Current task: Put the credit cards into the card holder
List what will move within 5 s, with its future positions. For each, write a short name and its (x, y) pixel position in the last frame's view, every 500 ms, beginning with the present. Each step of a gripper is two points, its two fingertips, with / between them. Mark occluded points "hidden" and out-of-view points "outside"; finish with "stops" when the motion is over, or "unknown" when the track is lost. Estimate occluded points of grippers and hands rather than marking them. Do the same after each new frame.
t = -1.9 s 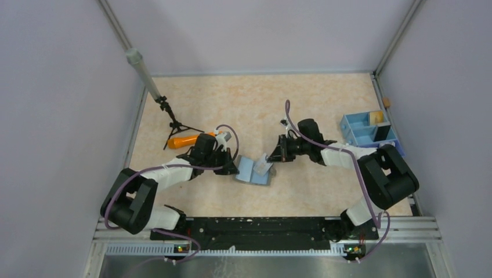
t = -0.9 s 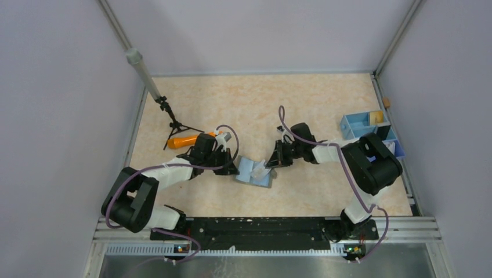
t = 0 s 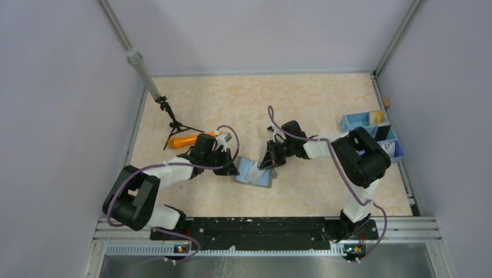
robot's right gripper: (260, 169)/(260, 169) (257, 169)/(257, 169) (258, 169)/(258, 169) (259, 170)/(259, 170) (260, 164)/(264, 165) (267, 161)/(275, 161) (262, 165)/(267, 166) (261, 166)/(266, 167) (261, 165)/(262, 165) stops

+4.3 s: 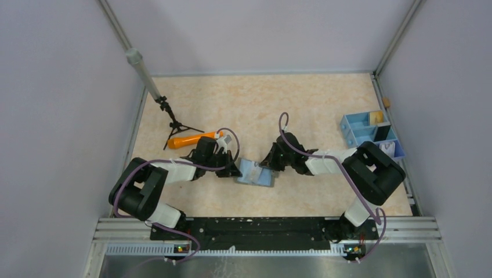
silver patterned credit card: (254, 172) (254, 172) (253, 173) (253, 173) (250, 173) (250, 172) (251, 172) (250, 172) (247, 171) stops
robot's right gripper: (261, 165)/(261, 165) (261, 166)/(261, 166) (261, 166)/(261, 166) (259, 166)/(259, 166) (256, 166)/(256, 166) (258, 165)/(263, 166) (262, 170)/(268, 170) (258, 174)/(263, 175) (252, 171)/(256, 172) (246, 169)/(249, 169) (250, 170)/(255, 171)

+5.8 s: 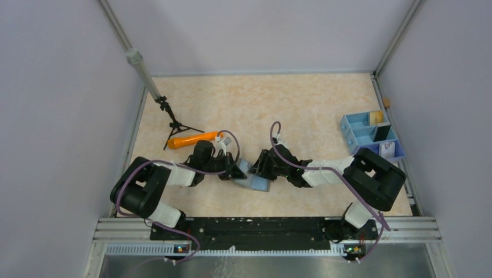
robot's left gripper: (247, 177)/(247, 177) (246, 176)/(247, 176) (245, 178)/(246, 178) (245, 178)/(245, 178) (243, 177)/(245, 177) (227, 170)/(242, 168) (216, 151)/(234, 149) (201, 129)/(222, 129) (195, 130)/(216, 130) stops
robot's right gripper: (249, 171)/(255, 173) (247, 170)/(252, 172) (243, 172)/(248, 174) (244, 175)/(248, 177) (242, 177)/(247, 179) (265, 151)/(279, 153) (322, 129)/(343, 136) (376, 123)/(394, 138) (383, 133)/(395, 147) (378, 136)/(388, 148) (381, 140)/(388, 147)

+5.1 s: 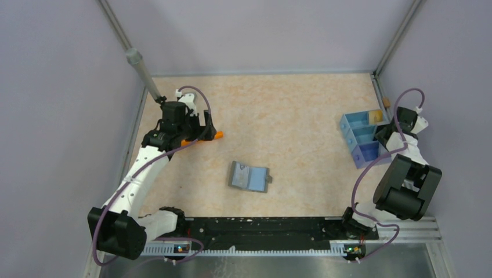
silver credit card with black stripe: (387, 149) (386, 149) (385, 148) (385, 147) (375, 141) (316, 126) (273, 155) (259, 166) (258, 173) (253, 179) (242, 177)
robot's left gripper: (193, 132)/(215, 131) (194, 132)/(215, 132) (194, 132)/(215, 131) (196, 133)/(216, 133) (206, 135)/(225, 136) (239, 148)/(252, 153) (249, 155)/(258, 162) (258, 171)/(259, 173) (259, 174)/(259, 174) (253, 182)/(253, 182) (244, 178)/(244, 178)
robot's right gripper: (382, 140)/(388, 146) (385, 139)/(388, 143) (387, 141)/(388, 142) (392, 140)/(392, 140) (388, 127)/(388, 127) (317, 123)/(317, 123) (266, 154)/(266, 154) (263, 158)/(263, 158) (262, 159)/(262, 158) (269, 165)/(279, 164) (266, 176)/(278, 176)

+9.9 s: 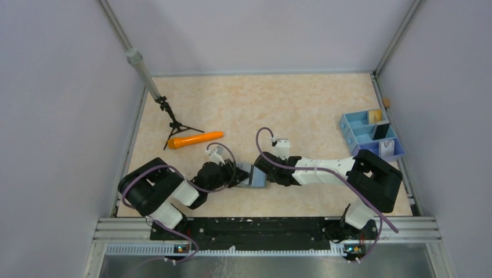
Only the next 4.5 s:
grey card holder with blue sleeves: (248, 175) (248, 175) (248, 175) (248, 175) (249, 175) (252, 176) (255, 176) stops
silver patterned credit card: (239, 174) hidden (239, 174) (239, 174) hidden hidden (246, 175) stops
silver credit card with black stripe: (246, 175) (244, 174) (243, 174) (245, 174) (251, 176) (255, 177) (259, 177) (263, 176) stops
robot's left gripper: (248, 175)/(250, 174) (246, 174)/(253, 171) (239, 172)/(249, 170) (240, 172)/(248, 171) (249, 175)/(257, 175) (253, 177)/(261, 176) (255, 172)/(265, 171) (234, 168)/(248, 165) (236, 174)/(246, 171) (237, 176)/(246, 174)
robot's right gripper: (274, 174)/(274, 174) (274, 174)/(274, 174) (274, 174)/(274, 174) (274, 174)/(274, 174) (274, 174)/(274, 174) (275, 174)/(275, 174) (281, 174)/(281, 174) (279, 171)/(291, 172) (269, 171)/(275, 171) (269, 177)/(274, 177)

